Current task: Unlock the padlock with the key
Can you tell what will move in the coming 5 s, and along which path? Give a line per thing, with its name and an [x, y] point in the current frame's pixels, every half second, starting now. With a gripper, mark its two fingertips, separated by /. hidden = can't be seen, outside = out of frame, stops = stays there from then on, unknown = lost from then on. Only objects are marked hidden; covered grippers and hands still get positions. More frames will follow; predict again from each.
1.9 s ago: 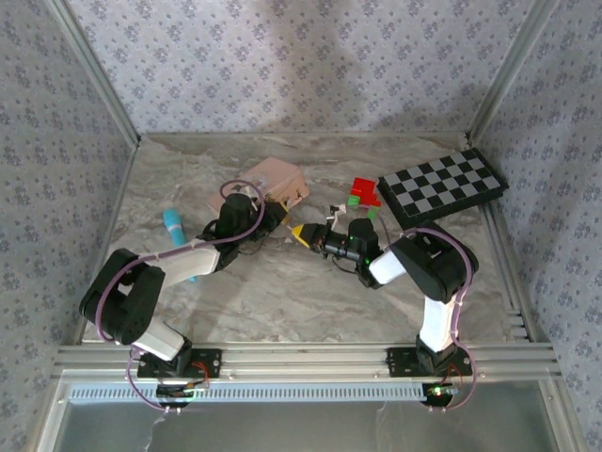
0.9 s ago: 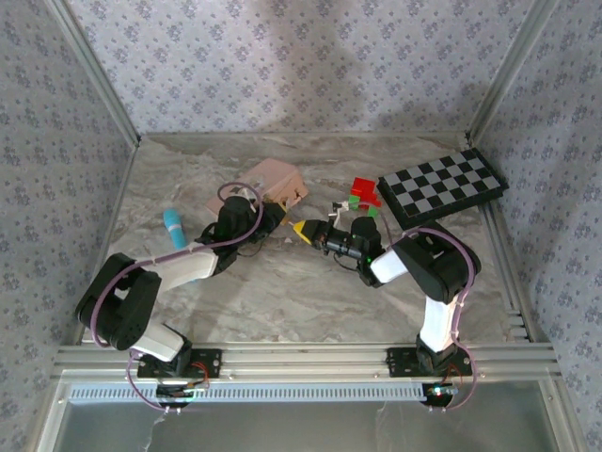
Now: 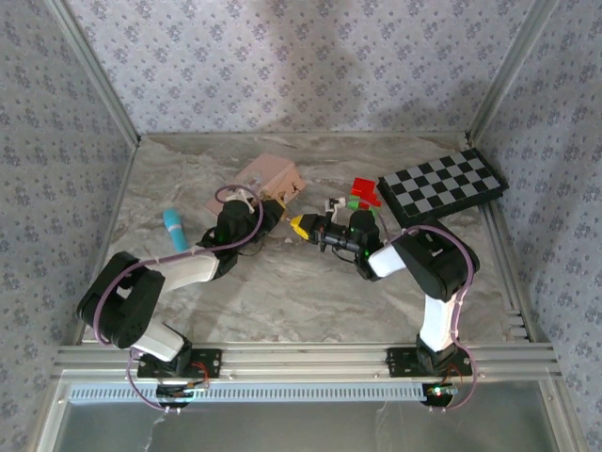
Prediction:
small brass padlock: [282, 214] [283, 214] [282, 212] [282, 210] [282, 209] [284, 206] [285, 204] [286, 203] [285, 207] [285, 213] [290, 225]
small silver key: [289, 220] [289, 219] [289, 218] [288, 216] [288, 215] [289, 213] [291, 211] [292, 210] [290, 214] [291, 220] [297, 233]
robot's left gripper: [282, 207]/[283, 205] [281, 207]/[282, 205] [284, 207]/[285, 205] [282, 203]/[283, 201] [283, 202]/[285, 201] [286, 199]/[288, 198] [289, 196]/[290, 195] [286, 198]/[287, 196] [285, 203]/[287, 202] [283, 202]/[284, 200] [288, 222]/[290, 220]
robot's right gripper: [293, 221]/[293, 221] [292, 221]/[292, 221] [295, 221]/[295, 221] [291, 217]/[292, 217] [292, 217]/[292, 217] [294, 215]/[294, 215] [297, 211]/[297, 211] [295, 213]/[295, 213] [293, 218]/[293, 218] [291, 216]/[291, 216] [303, 237]/[303, 237]

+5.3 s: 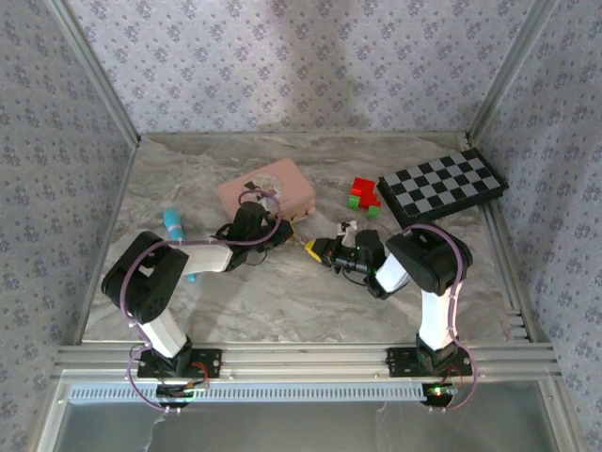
pink case with cartoon lid: [266, 195] [266, 198] [266, 198] [266, 198] [268, 195] [272, 188] [280, 180] [280, 179] [279, 179] [276, 178] [274, 177]
small brass padlock: [295, 234] [291, 236] [297, 236] [296, 235] [296, 233] [298, 229] [300, 222] [298, 222] [297, 222] stops
small silver key: [303, 244] [308, 245] [314, 250] [317, 250] [312, 244] [312, 239] [307, 232] [306, 228] [305, 227] stops
robot's left gripper: [289, 229]/[291, 228] [282, 239]/[287, 236] [281, 240]/[293, 236] [284, 234]/[290, 231] [289, 229]/[291, 228] [294, 220]/[295, 219] [298, 214]/[298, 212] [297, 214]/[297, 213] [296, 214]/[297, 213] stops
robot's right gripper: [308, 246]/[308, 246] [311, 245]/[311, 245] [317, 250]/[317, 250] [320, 252]/[320, 252] [317, 246]/[317, 246] [317, 239]/[317, 239] [315, 234]/[315, 234] [311, 231]/[311, 231] [309, 230]/[310, 230] [307, 228]/[307, 229] [305, 228]/[305, 228]

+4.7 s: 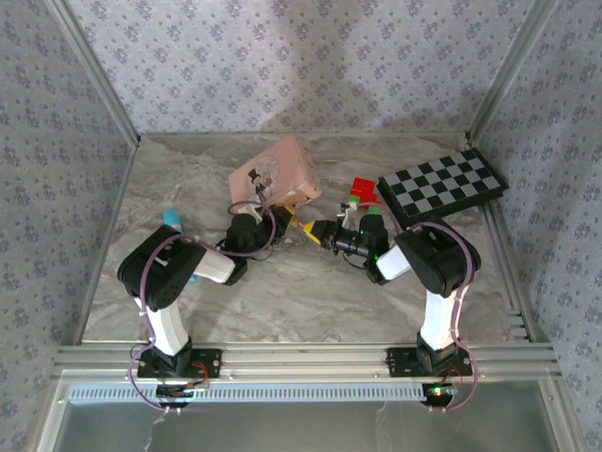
pink case with cartoon lid: [275, 177] [274, 177] [274, 176] [281, 175] [285, 176] [288, 176] [286, 183] [282, 188] [287, 193] stops
small silver key: [302, 225] [301, 225] [301, 223] [302, 220] [304, 221] [304, 224] [300, 222] [298, 222] [300, 231] [301, 238] [298, 241]

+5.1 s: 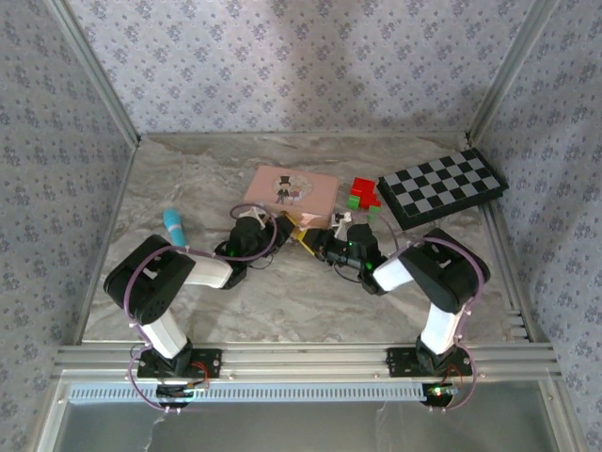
pink case with cartoon lid: [290, 195] [289, 195] [285, 196] [280, 179] [275, 182] [274, 189] stops
small brass padlock: [295, 232] [294, 231] [297, 226] [294, 213] [291, 212] [291, 219] [291, 229] [289, 234] [291, 229] [293, 234] [285, 239]
small silver key: [297, 241] [296, 240] [302, 232] [299, 219] [295, 218] [294, 225] [294, 234] [293, 240] [294, 237] [296, 242] [289, 245]
robot's left gripper: [294, 223]/[295, 221] [293, 222]/[294, 221] [295, 215]/[296, 214] [292, 200]/[293, 199] [287, 199]/[288, 198] [286, 209]/[286, 208] [290, 218]/[292, 214] [290, 225]/[291, 224] [290, 218]/[291, 217] [293, 227]/[294, 225] [281, 241]/[288, 229]
robot's right gripper: [300, 235]/[302, 238] [302, 236]/[302, 236] [304, 229]/[304, 229] [301, 214]/[301, 214] [298, 213]/[298, 213] [296, 221]/[296, 222] [294, 223]/[294, 223] [293, 233]/[293, 233] [294, 225]/[294, 225] [310, 227]/[309, 238] [311, 238]/[314, 248]

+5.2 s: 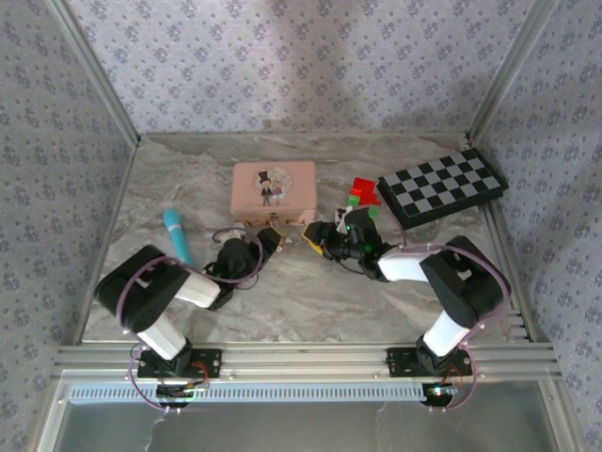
small brass padlock: [281, 241] [279, 240] hidden hidden hidden hidden [279, 229] [269, 227] stops
robot's left gripper: [268, 247]/[277, 232] [212, 242]/[226, 222] [195, 244]/[207, 222] [196, 246]/[208, 224] [195, 244]/[207, 223] [199, 244]/[210, 224] [225, 243]/[235, 229] [243, 236]/[252, 225] [211, 226]/[224, 207] [216, 205]/[229, 191] [236, 203]/[249, 194]
robot's right gripper: [304, 233]/[311, 241] [266, 239]/[283, 236] [264, 254]/[280, 243] [269, 250]/[282, 240] [271, 248]/[283, 239] [283, 245]/[285, 244] [283, 240]/[284, 239] [281, 236]/[282, 235] stops

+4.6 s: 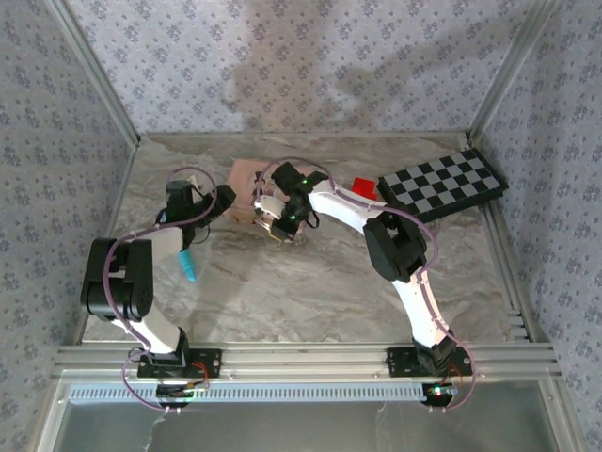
pink case with cartoon lid: [269, 195] [281, 197] [283, 198] [283, 198] [284, 198] [286, 198] [288, 197] [293, 197] stops
small brass padlock: [264, 224] [267, 222] [268, 226] [268, 227] [271, 226] [273, 226] [273, 226] [274, 227] [269, 233] [264, 275] [268, 290]
small silver key: hidden hidden hidden hidden hidden hidden hidden [279, 234] [276, 238] [268, 283] [269, 299]
robot's left gripper: [219, 204]/[232, 192] [236, 203]/[249, 194] [234, 208]/[249, 196] [226, 218]/[239, 206] [252, 234]/[262, 226] [260, 220]/[265, 215] [265, 212]/[266, 211] [264, 214]/[264, 214] [258, 218]/[258, 218] [258, 251]/[258, 251] [265, 270]/[266, 270]
robot's right gripper: [276, 236]/[276, 235] [278, 233]/[278, 232] [280, 237]/[280, 236] [281, 238]/[281, 237] [280, 238]/[280, 237] [280, 236]/[280, 235] [278, 237]/[283, 229] [292, 217]/[305, 213] [308, 211]/[323, 210] [345, 214]/[362, 215] [361, 211]/[380, 213]

